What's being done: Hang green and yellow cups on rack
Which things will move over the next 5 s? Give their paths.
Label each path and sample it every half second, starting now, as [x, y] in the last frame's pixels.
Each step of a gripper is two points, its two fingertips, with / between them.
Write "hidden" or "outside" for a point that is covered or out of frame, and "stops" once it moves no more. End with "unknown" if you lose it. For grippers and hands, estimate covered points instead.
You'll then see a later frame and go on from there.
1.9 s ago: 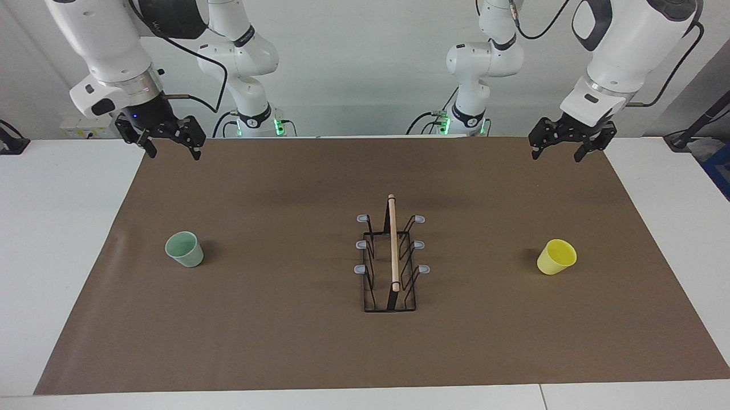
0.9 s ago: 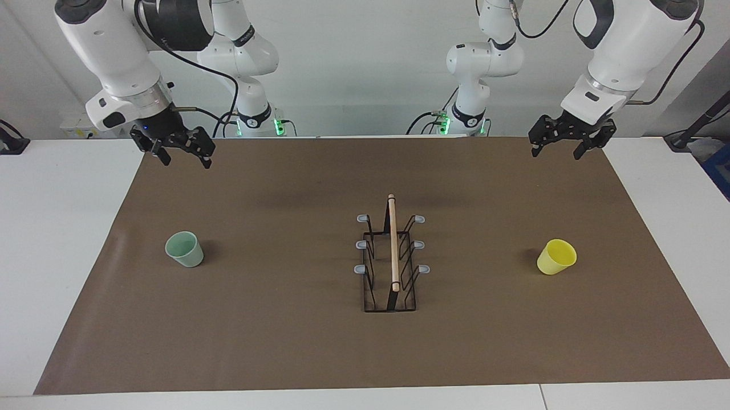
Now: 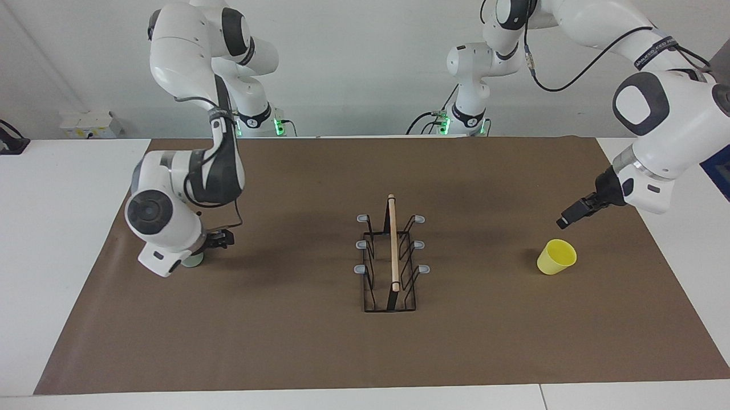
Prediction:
green cup: [185, 248] [185, 248] [185, 248] [185, 248] [182, 247] [182, 244] [199, 241] [240, 235] [262, 227] [273, 209] [299, 205]
yellow cup: [557, 256] [557, 256] [557, 256] [557, 256] [555, 257] [552, 258] [544, 265] [541, 265] [541, 249] [511, 224] [481, 208]
robot's left gripper: [563, 225]/[587, 213] [587, 264]/[591, 239] [601, 290]/[591, 260] [591, 287]/[574, 258] [578, 280]/[558, 253] [559, 283]/[539, 256] [551, 286]/[534, 262] [548, 287]/[535, 268] [555, 274]/[547, 255] [519, 243]/[525, 226] [478, 229]/[492, 213]
robot's right gripper: [187, 252]/[223, 245] [189, 269]/[216, 246] [194, 272]/[205, 243] [188, 271]/[196, 241] [180, 265]/[186, 240] [175, 259]/[184, 240] [194, 255]/[212, 238] [232, 244]/[253, 227] [260, 240]/[280, 219] [277, 221]/[290, 195] [306, 224]/[320, 198]

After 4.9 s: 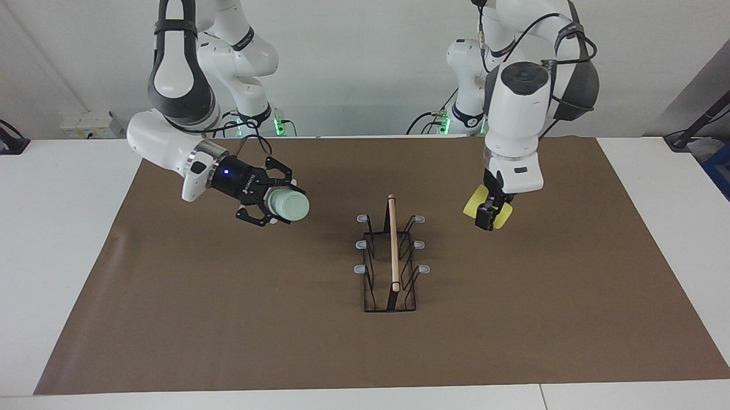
green cup: [287, 204] [328, 207] [354, 211] [362, 217] [364, 223] stops
yellow cup: [487, 207] [466, 211] [449, 211] [439, 211] [430, 215] [420, 220] [415, 227] stops
robot's left gripper: [489, 230]/[502, 214] [460, 234]/[476, 220] [447, 226]/[465, 215] [437, 227]/[455, 217] [432, 233]/[449, 222] [420, 230]/[437, 219] [418, 228]/[444, 213] [439, 222]/[469, 205] [464, 210]/[498, 198] [513, 187]/[551, 185] [546, 170]/[586, 173]
robot's right gripper: [291, 222]/[305, 196] [337, 222]/[351, 197] [358, 225]/[372, 201] [364, 234]/[376, 212] [368, 238]/[379, 216] [361, 242]/[376, 212] [352, 238]/[370, 208] [314, 241]/[335, 214] [250, 255]/[269, 231] [209, 259]/[228, 232] [188, 255]/[214, 230]

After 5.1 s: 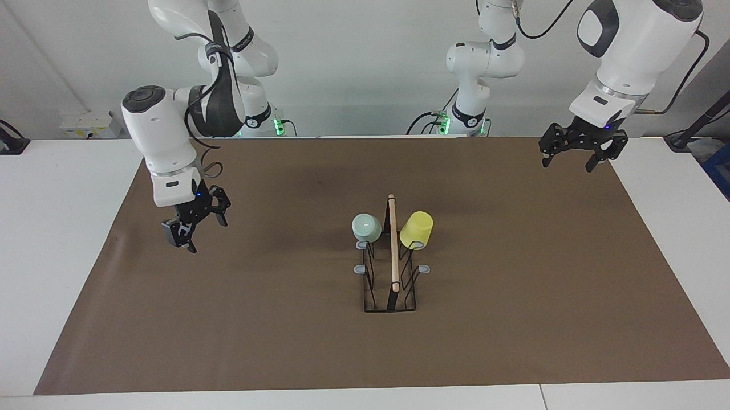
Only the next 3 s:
robot's left gripper: [547, 165]/[588, 169] [540, 158]/[580, 163] [536, 154]/[575, 160] [539, 150]/[579, 155] [541, 140]/[581, 145] stops
robot's right gripper: [192, 251]/[221, 227] [211, 227]/[248, 213] [167, 179]/[209, 174] [156, 155]/[196, 154] [153, 156]/[194, 158] [170, 155]/[209, 159] [159, 158]/[200, 160]

